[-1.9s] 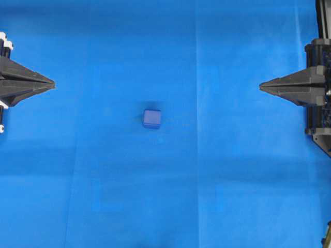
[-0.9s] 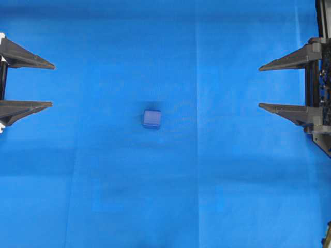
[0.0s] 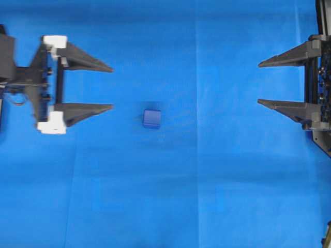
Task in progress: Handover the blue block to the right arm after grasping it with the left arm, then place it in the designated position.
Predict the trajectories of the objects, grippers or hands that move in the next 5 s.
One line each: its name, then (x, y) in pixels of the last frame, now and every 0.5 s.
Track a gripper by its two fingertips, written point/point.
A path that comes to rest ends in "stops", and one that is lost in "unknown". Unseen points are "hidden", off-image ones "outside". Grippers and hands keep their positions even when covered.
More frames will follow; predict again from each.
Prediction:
left gripper: (113, 70)/(113, 106) (161, 70)/(162, 105) (171, 74)/(173, 106) (162, 80)/(163, 112) (158, 84)/(158, 116) (159, 85)/(160, 117) (160, 86)/(161, 118) (156, 95)/(157, 124) (152, 103)/(154, 130) (152, 106)/(154, 131) (152, 108)/(154, 127)
right gripper: (258, 65)/(257, 101) (258, 65)/(257, 101) (258, 66)/(257, 101) (257, 67)/(256, 102) (257, 67)/(256, 102) (256, 67)/(255, 103) (255, 68)/(255, 103) (254, 68)/(254, 103) (253, 69)/(252, 104) stops

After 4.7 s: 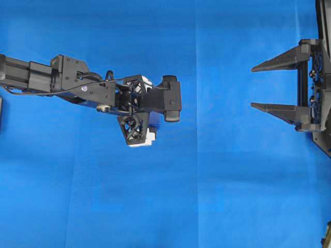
blue block: (152, 119) (152, 117) (152, 114) (152, 112) (150, 107) (150, 100) (150, 98) (149, 97) (149, 96) (148, 96) (138, 90)
left gripper: (152, 106)/(154, 131) (152, 109)/(154, 125) (151, 106)/(153, 123) (151, 103)/(152, 120) (149, 97)/(151, 116) (149, 90)/(151, 111) (149, 87)/(151, 109) (150, 86)/(151, 109) (151, 85)/(153, 109) (153, 84)/(155, 109) (146, 78)/(148, 105)

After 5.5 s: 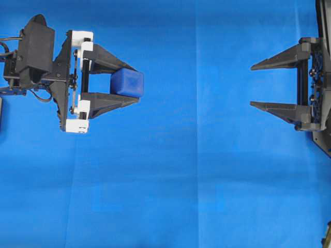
right gripper: (250, 68)/(250, 103) (251, 67)/(250, 102) (254, 63)/(251, 93) (256, 63)/(251, 86) (256, 67)/(251, 84) (256, 68)/(251, 83) (256, 68)/(251, 83) (254, 69)/(249, 83) (243, 71)/(241, 85) (190, 77)/(194, 89) (137, 82)/(148, 93)

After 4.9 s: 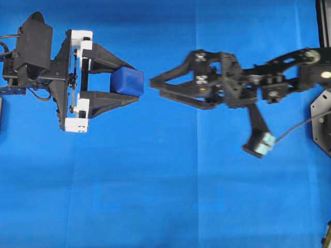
blue block: (127, 82) (127, 81) (127, 79) (127, 78) (127, 78) (133, 76) (166, 73) (196, 72) (210, 72) (211, 73) (214, 73)
right gripper: (149, 83)/(158, 93) (116, 81)/(128, 92) (106, 80)/(118, 90) (106, 79)/(117, 88) (106, 78)/(117, 87) (113, 75)/(122, 84) (149, 71)/(156, 81) (180, 68)/(185, 79) (193, 67)/(199, 81) (195, 65)/(200, 84) (198, 61)/(201, 88)

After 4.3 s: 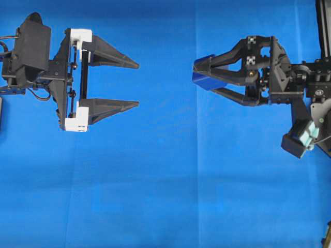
blue block: (210, 73) (213, 73) (215, 74) (217, 74) (217, 74) (217, 74) (218, 78) (220, 86) (221, 92) (193, 98) (163, 109)
right gripper: (193, 67)/(199, 83) (197, 63)/(201, 86) (201, 59)/(202, 90) (203, 56)/(203, 92) (203, 56)/(203, 92) (203, 56)/(203, 92) (204, 60)/(204, 96) (207, 70)/(207, 103) (208, 77)/(207, 109) (182, 83)/(181, 113) (154, 96)/(154, 123)

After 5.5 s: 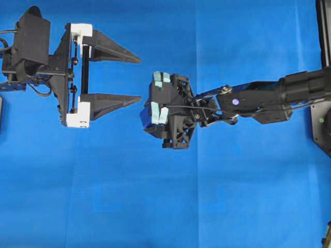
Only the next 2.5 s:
blue block: (151, 117) (147, 124) (146, 123) (155, 126) (161, 126) (163, 125)
right gripper: (144, 106)/(143, 130) (140, 113)/(139, 136) (139, 113)/(137, 135) (146, 112)/(143, 140) (149, 103)/(146, 135) (163, 85)/(159, 118)

